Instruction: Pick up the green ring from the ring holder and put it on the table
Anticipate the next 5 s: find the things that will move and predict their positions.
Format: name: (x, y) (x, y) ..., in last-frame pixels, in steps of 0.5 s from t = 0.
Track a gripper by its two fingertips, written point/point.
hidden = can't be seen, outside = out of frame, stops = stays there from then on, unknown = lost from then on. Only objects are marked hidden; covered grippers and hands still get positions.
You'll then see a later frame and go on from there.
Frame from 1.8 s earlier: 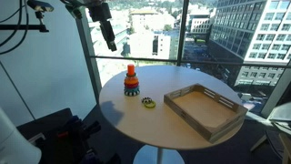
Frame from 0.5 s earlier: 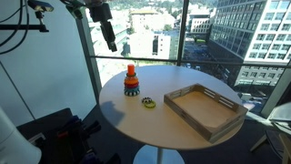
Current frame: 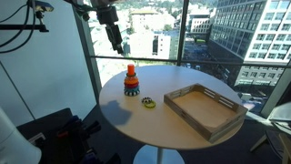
gripper: (120, 54)/(116, 51) (125, 57)/(118, 53) (126, 60)/(118, 56) (126, 61)/(118, 57) (127, 66)/(119, 61) (131, 70)/(123, 65) (133, 72)/(125, 68) (135, 74)/(127, 70) (136, 76)/(128, 71) (135, 76)/(129, 73) (135, 72)/(130, 69)

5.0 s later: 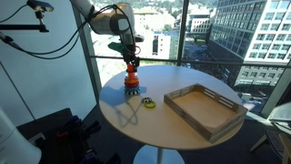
green ring: (131, 71) (131, 62) (132, 60) (135, 70) (139, 79) (142, 87) (147, 90) (149, 95) (151, 98) stops
gripper: (135, 72)/(130, 69) (134, 63)/(128, 60) (137, 58)/(132, 55) (140, 69)/(136, 65) (141, 83)/(137, 78) (146, 90)/(142, 84) (151, 93)/(148, 87) (153, 97)/(150, 92) (153, 100)/(150, 92) (148, 94)/(144, 87) (142, 81)/(138, 76)

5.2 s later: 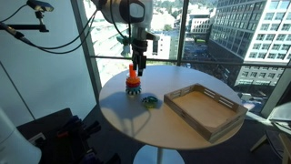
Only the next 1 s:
gripper: (140, 76)/(135, 71) (134, 63)/(127, 59) (132, 49)/(125, 46)

